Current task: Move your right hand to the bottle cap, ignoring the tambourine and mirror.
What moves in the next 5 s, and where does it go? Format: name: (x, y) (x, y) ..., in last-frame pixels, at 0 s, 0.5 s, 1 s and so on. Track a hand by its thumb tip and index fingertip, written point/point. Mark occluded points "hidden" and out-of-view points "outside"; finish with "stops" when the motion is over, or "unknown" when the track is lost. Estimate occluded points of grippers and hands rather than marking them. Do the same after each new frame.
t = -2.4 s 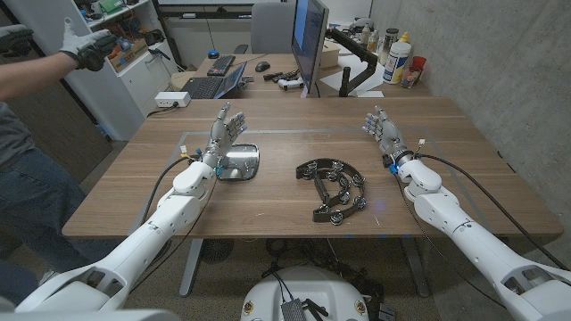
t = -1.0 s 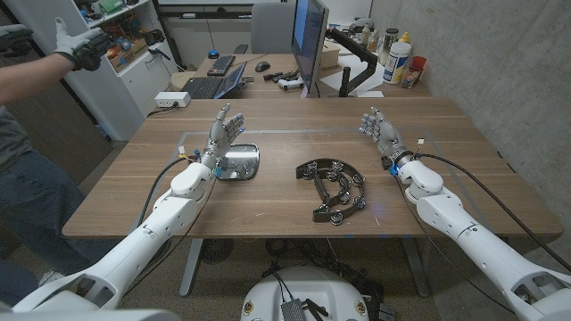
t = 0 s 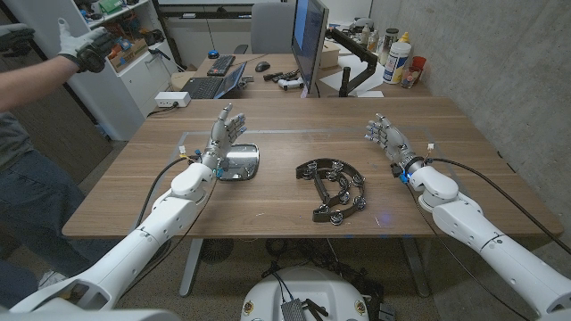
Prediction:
right robot hand: (377, 114)/(368, 122) (379, 116)/(371, 124) (381, 119)/(374, 125) (381, 120)/(374, 127) (380, 122)/(373, 127) (380, 126)/(375, 131) (381, 130)/(378, 135) (383, 136)/(384, 140) (385, 141)/(389, 145) (386, 146)/(393, 149) (391, 151)/(399, 153)
gloved human hand on the right: (61, 19)/(104, 28) (58, 20)/(103, 27) (56, 21)/(101, 27) (53, 21)/(96, 24) (49, 22)/(92, 24) (48, 25)/(90, 24) (47, 27)/(89, 24) (47, 31)/(89, 25) (49, 35)/(90, 26) (54, 39)/(92, 29) (57, 41)/(93, 29)

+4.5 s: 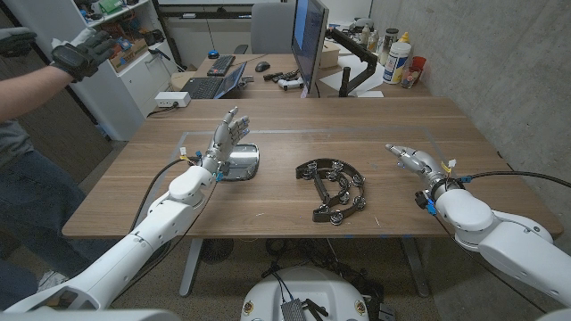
right robot hand: (386, 146)/(393, 149) (391, 151)/(399, 153) (394, 156)/(406, 158) (397, 161)/(413, 162) (400, 166)/(421, 166) (403, 170)/(430, 168) (404, 174)/(439, 167) (406, 177)/(448, 167) (410, 180)/(451, 171) (414, 182)/(455, 175) (416, 181)/(456, 176)
gloved human hand on the right: (54, 39)/(92, 29) (57, 41)/(93, 29) (59, 41)/(95, 30) (62, 41)/(98, 32) (66, 42)/(102, 33) (70, 43)/(106, 34) (73, 45)/(109, 35) (76, 47)/(113, 36) (84, 51)/(119, 39) stops

